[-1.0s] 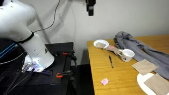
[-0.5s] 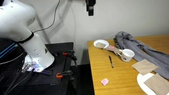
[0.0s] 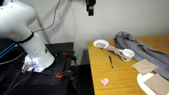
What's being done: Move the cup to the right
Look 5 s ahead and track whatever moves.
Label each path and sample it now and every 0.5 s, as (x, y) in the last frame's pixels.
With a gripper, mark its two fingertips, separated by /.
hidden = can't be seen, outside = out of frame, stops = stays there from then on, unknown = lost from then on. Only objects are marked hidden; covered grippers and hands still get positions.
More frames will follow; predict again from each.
gripper: (92, 15)/(89, 11) (97, 13)/(94, 10) (110, 14)/(108, 10) (118, 23)/(118, 17) (123, 32)/(124, 25) (126, 40)/(126, 33) (127, 46)/(128, 39) (127, 51)/(127, 44) (126, 56)/(127, 49) (127, 56)/(127, 49) (126, 59)/(127, 51)

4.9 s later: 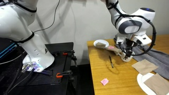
white cup: (127, 55) (127, 55) (127, 55) (128, 55) (127, 58) (125, 61) (127, 67) (128, 72) (129, 77) stops
gripper: (126, 58)/(126, 51) (127, 60)/(128, 54) (128, 59)/(128, 58) (128, 59)/(128, 58) (126, 62)/(127, 61) (123, 66)/(123, 65) (122, 72)/(123, 71) (123, 77)/(124, 76) (123, 81)/(124, 80) (120, 84)/(126, 81) (116, 79)/(127, 74)

